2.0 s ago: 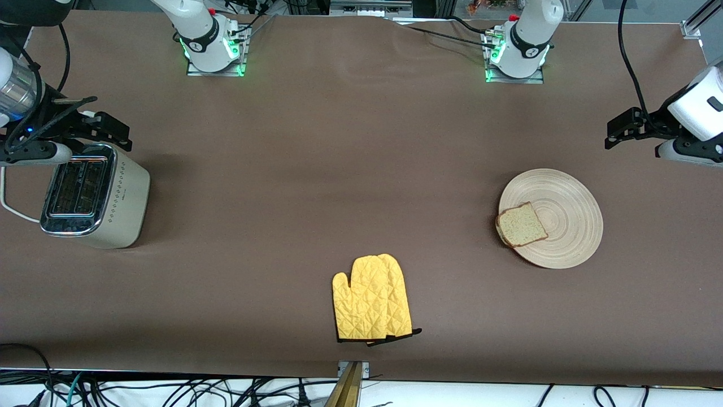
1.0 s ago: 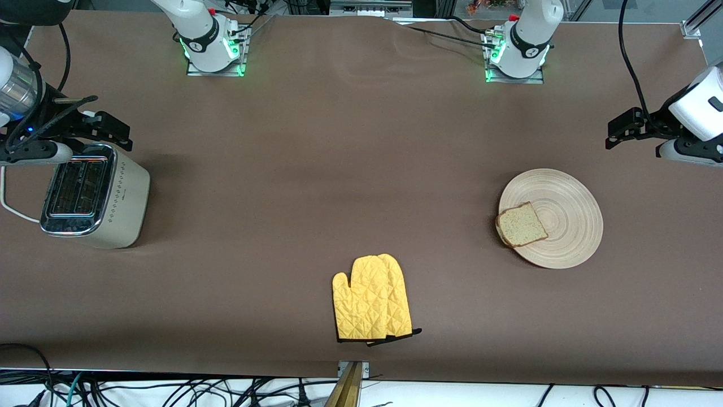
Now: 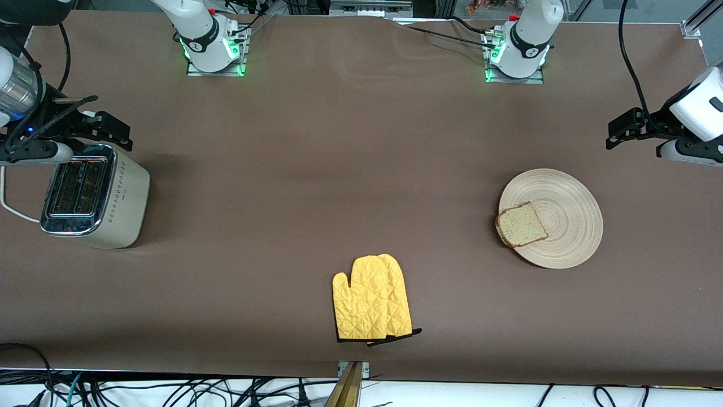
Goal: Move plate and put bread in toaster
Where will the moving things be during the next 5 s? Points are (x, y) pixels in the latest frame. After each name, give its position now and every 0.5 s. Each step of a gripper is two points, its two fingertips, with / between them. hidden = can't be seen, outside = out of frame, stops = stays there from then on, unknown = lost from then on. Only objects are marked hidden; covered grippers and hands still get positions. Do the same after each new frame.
round wooden plate: (550, 218) (550, 218) (550, 218) (550, 218) (550, 218) (550, 218) (550, 218) (550, 218) (550, 218) (549, 218) (535, 217)
slice of bread: (521, 225) (521, 225) (521, 225) (521, 225) (521, 225) (521, 225) (521, 225) (521, 225) (521, 225) (519, 226) (504, 226)
robot's left gripper: (609, 145)/(655, 151) (610, 145)/(656, 151) (610, 145)/(656, 151) (610, 145)/(656, 151) (610, 145)/(656, 151) (621, 167)/(656, 167) (615, 187)/(632, 191) (606, 202)/(613, 209) (592, 216)/(595, 221) (588, 218)/(588, 219) (578, 215)/(578, 216)

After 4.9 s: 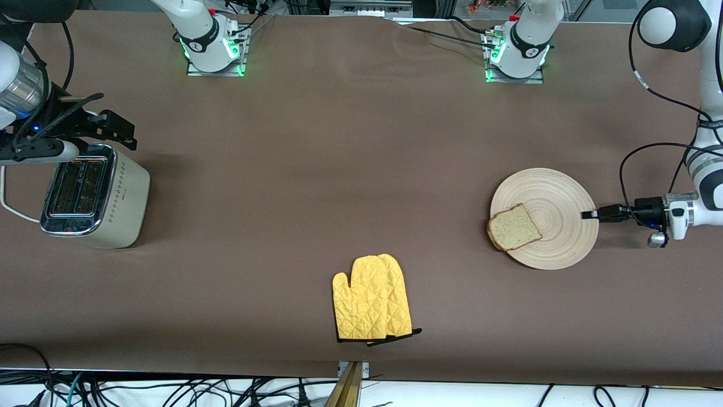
round wooden plate: (544, 218) (496, 214) (432, 205) (402, 201) (386, 199) stops
slice of bread: (514, 227) (463, 220) (396, 206) (370, 201) (356, 199) stops
robot's left gripper: (584, 216)/(584, 216) (542, 219)/(542, 219) (471, 213)/(472, 214) (431, 208)/(431, 209) (428, 206)/(433, 212) (495, 196)/(507, 215) (558, 164)/(587, 186) (583, 139)/(624, 158) (595, 130)/(641, 135) (587, 133)/(633, 138) (588, 133)/(634, 138)
robot's right gripper: (88, 149)/(133, 146) (87, 150)/(132, 148) (86, 151)/(130, 148) (87, 152)/(132, 149) (135, 158)/(174, 150) (231, 189)/(259, 180) (295, 193)/(321, 185) (316, 200)/(340, 194) (324, 202)/(341, 198) (333, 202)/(339, 200) (337, 203)/(338, 203)

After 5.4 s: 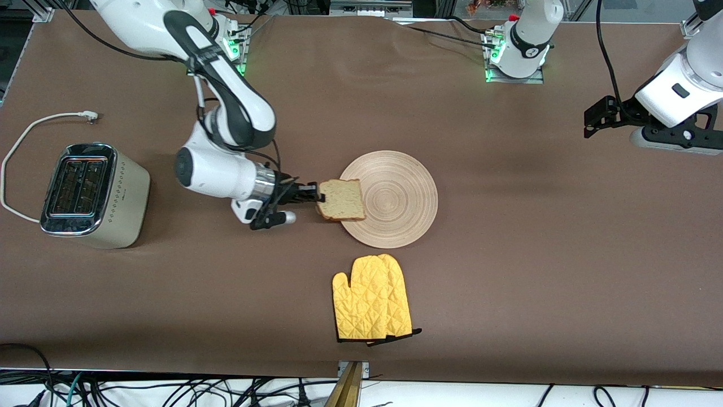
slice of bread: (341, 200) (229, 191) (130, 182) (67, 176) (41, 174) (47, 180) (57, 184) (64, 189) (70, 191) (75, 190) (81, 189)
robot's right gripper: (320, 199)/(322, 198) (222, 189)/(224, 188) (94, 184)/(97, 183) (39, 176)/(42, 176) (12, 173)/(16, 172) (23, 178)/(27, 178) (34, 183)/(38, 183) (43, 188)/(47, 188) (48, 193)/(52, 193) (54, 192)/(57, 193) (53, 192)/(74, 194)

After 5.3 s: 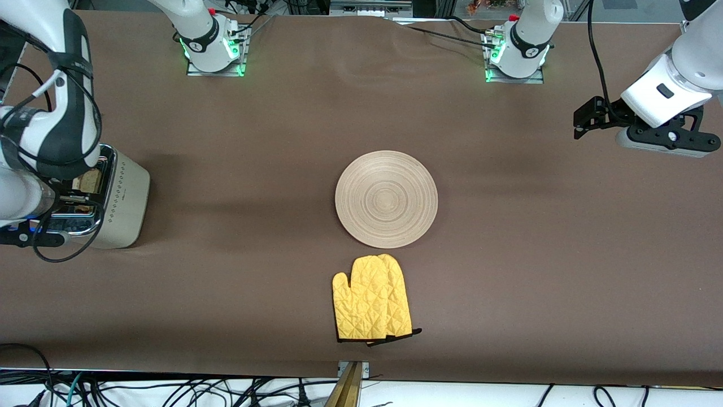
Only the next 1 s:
robot's right gripper: (53, 194)/(92, 198) (92, 178)/(136, 177) (90, 145)/(132, 141)

